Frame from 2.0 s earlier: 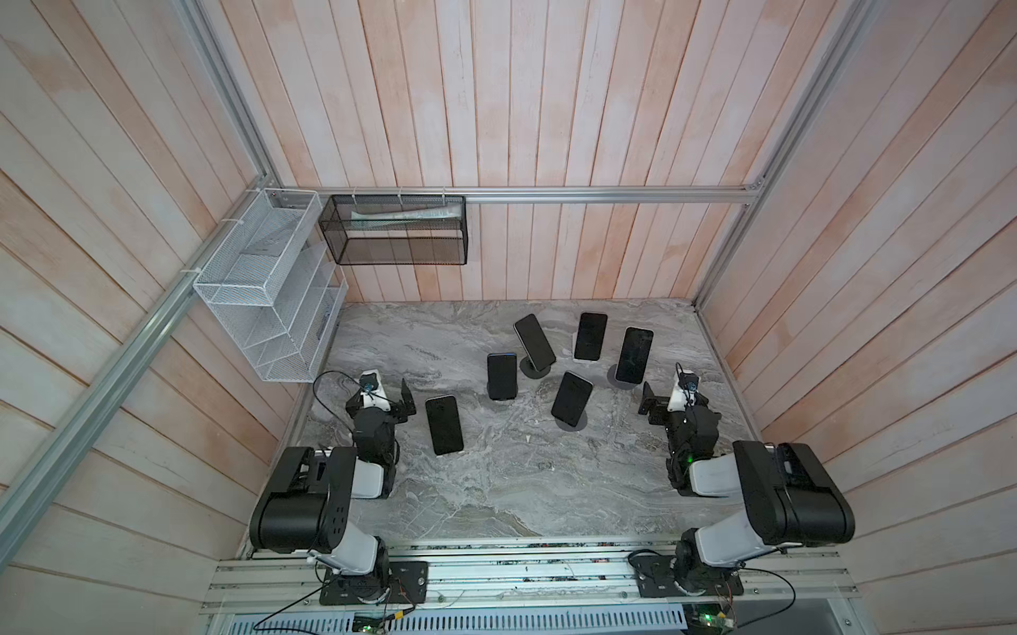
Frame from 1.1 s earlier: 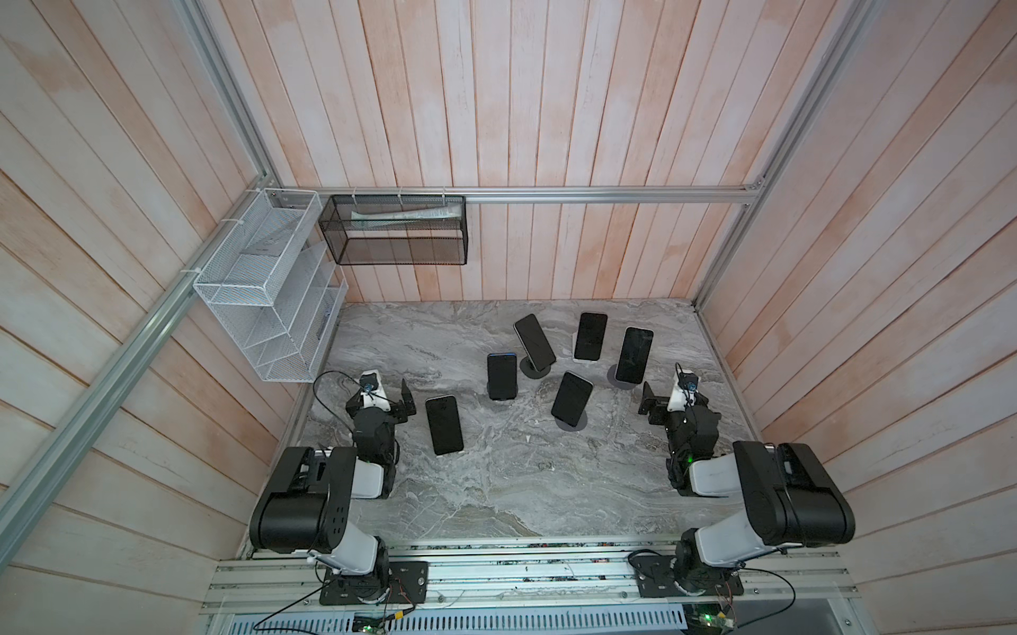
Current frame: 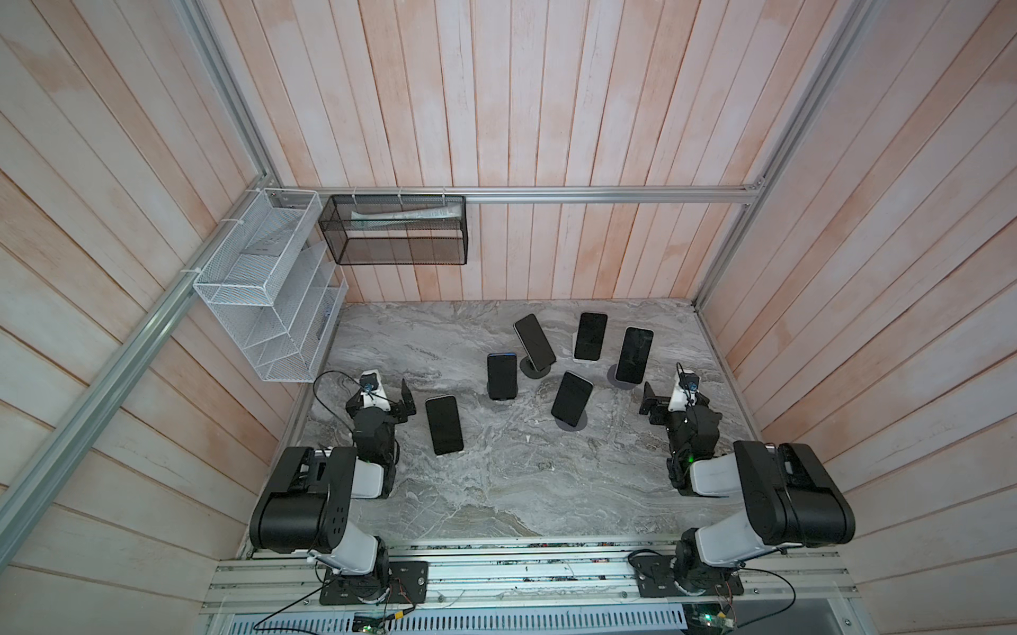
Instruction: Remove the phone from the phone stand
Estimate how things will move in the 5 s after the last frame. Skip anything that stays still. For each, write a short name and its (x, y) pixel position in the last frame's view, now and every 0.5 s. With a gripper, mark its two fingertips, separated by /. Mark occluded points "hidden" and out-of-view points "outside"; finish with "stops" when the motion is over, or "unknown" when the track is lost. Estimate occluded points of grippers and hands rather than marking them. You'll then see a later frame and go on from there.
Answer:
left gripper: (359, 383)/(404, 378) (324, 325)/(377, 321) (362, 295)/(394, 283) (475, 340)/(492, 319) (506, 359)/(519, 333) (506, 361)/(519, 334) (506, 359)/(518, 332) (502, 356)/(515, 330) stops
right gripper: (647, 381)/(686, 381) (674, 343)/(693, 314) (683, 354)/(693, 330) (626, 369)/(633, 347) (588, 431)/(589, 404) (579, 453)/(576, 428) (579, 454)/(573, 433) (571, 451)/(565, 434) (573, 446)/(569, 430) stops

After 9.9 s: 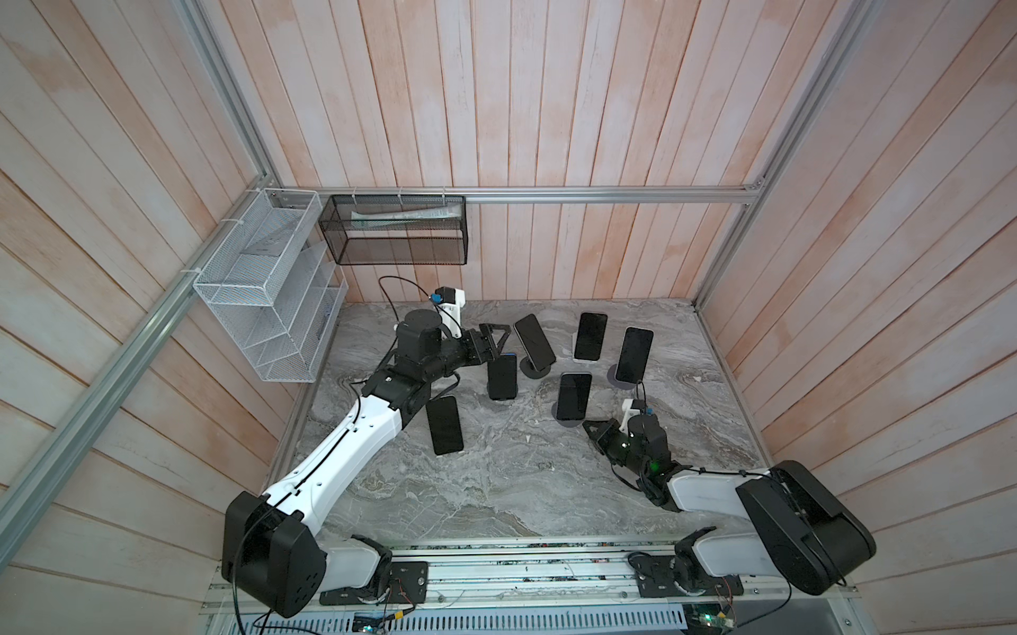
left gripper: (497, 352)/(510, 327) (497, 352)/(510, 327) (499, 352)/(512, 327) (501, 355)/(515, 329) (508, 347)/(522, 321) (520, 339)/(533, 313) (516, 343)/(530, 317) (495, 336)/(506, 310) stops
right gripper: (588, 433)/(583, 421) (582, 435)/(577, 425) (586, 430)/(582, 421) (597, 429)/(592, 418) (604, 431)/(600, 418) (605, 432)/(601, 416) (603, 420)/(596, 398) (572, 395)/(566, 371) (563, 390)/(558, 368) (562, 391)/(556, 373) (561, 392)/(555, 376)

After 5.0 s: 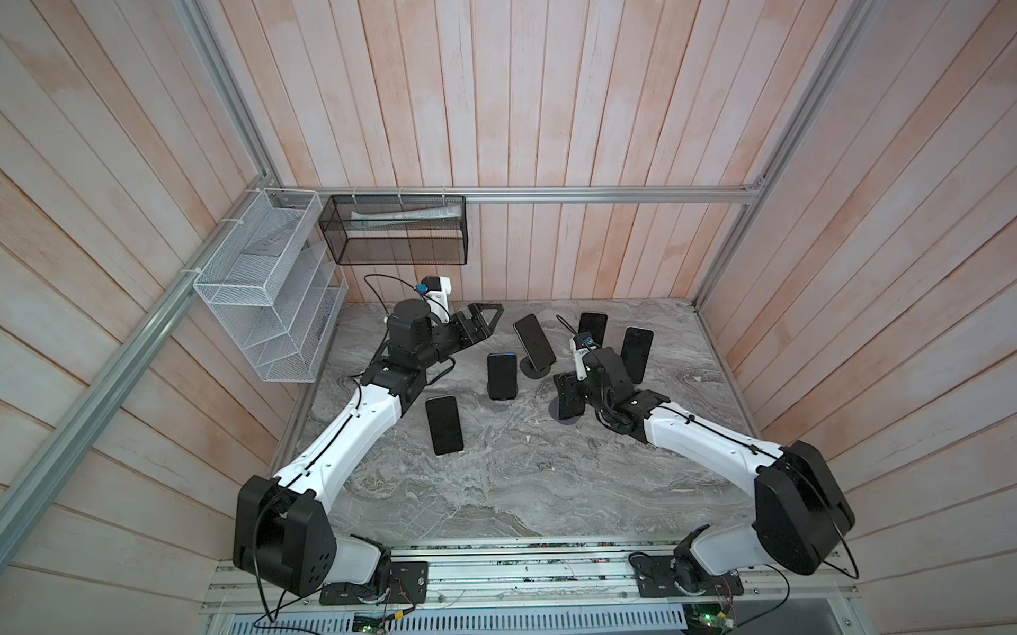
black smartphone: (572, 394) (578, 391) (593, 404) (612, 435) (610, 454) (610, 465) (610, 467) (610, 468) (606, 466) (600, 465) (595, 464)
left gripper: (491, 332)/(504, 306) (491, 332)/(504, 306) (505, 344)/(519, 318) (526, 357)/(540, 329) stops
right gripper: (561, 392)/(555, 376) (568, 390)/(561, 374) (584, 398)/(578, 384) (601, 424)/(596, 410) (596, 440)/(593, 424) (594, 444)/(591, 427) (593, 446)/(590, 429) (591, 447)/(590, 430) (586, 448)/(585, 430) (578, 448)/(577, 430) (573, 448)/(571, 430)

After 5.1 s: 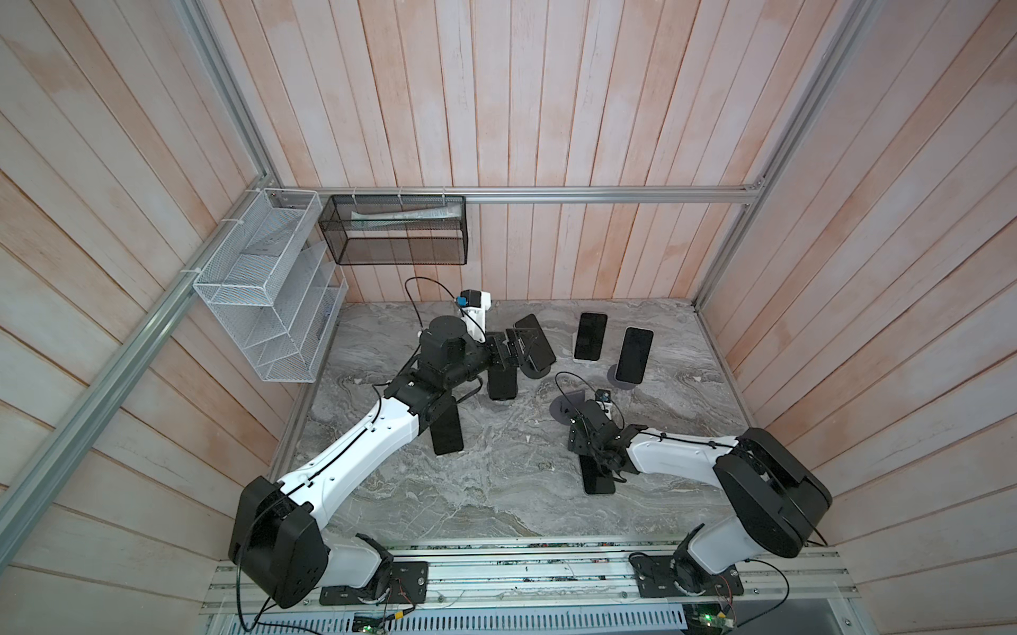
grey round-based phone stand: (567, 406) (567, 406) (567, 406) (567, 406) (567, 406) (567, 406) (567, 406) (567, 406) (578, 408) (628, 408) (655, 422)
right gripper: (574, 448)/(572, 430) (577, 451)/(577, 429) (577, 440)/(577, 418) (558, 419)/(553, 395) (564, 414)/(559, 391) (561, 411)/(556, 387) (559, 410)/(555, 392) (563, 405)/(559, 392) (575, 405)/(572, 392) (625, 406)/(625, 394) (645, 418)/(651, 403)

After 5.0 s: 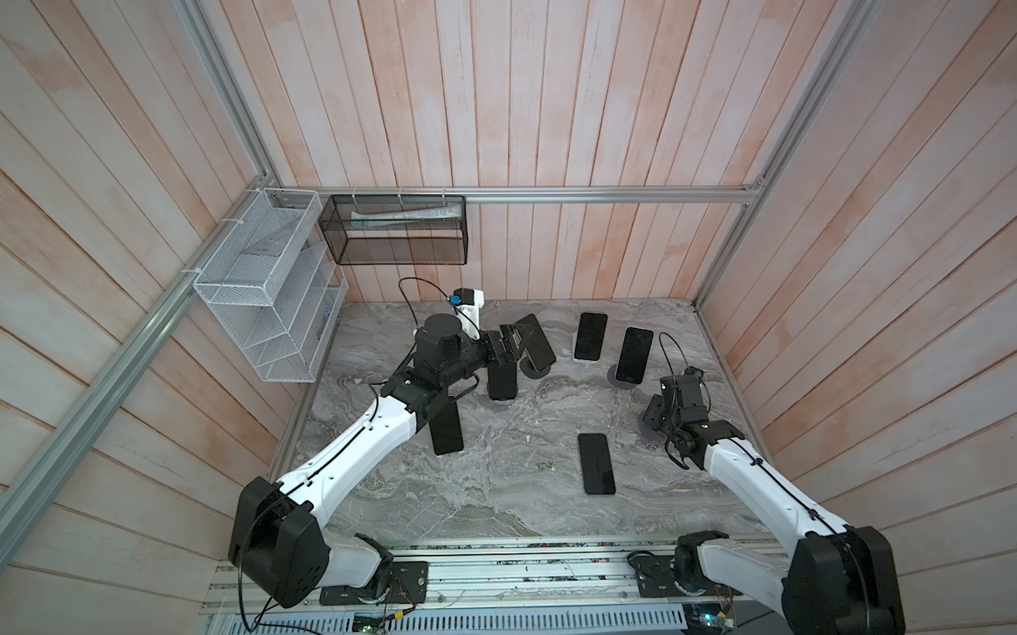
grey round-based phone stand: (655, 422) (668, 401) (682, 379) (681, 381) (680, 381) (680, 381) hidden (680, 381) stops
left gripper: (516, 357)/(532, 327) (516, 357)/(532, 327) (516, 357)/(532, 327) (516, 357)/(532, 327) (516, 357)/(532, 327) (515, 357)/(529, 329) (496, 343)/(499, 314) (489, 337)/(491, 310) (493, 337)/(497, 310) (497, 341)/(505, 314) (499, 341)/(508, 314)
right gripper: (645, 418)/(651, 403) (658, 395)/(664, 382) (671, 373)/(677, 360) (665, 369)/(673, 351) (666, 359)/(679, 337) (666, 354)/(680, 330) (625, 354)/(632, 330) (618, 346)/(625, 322) stops

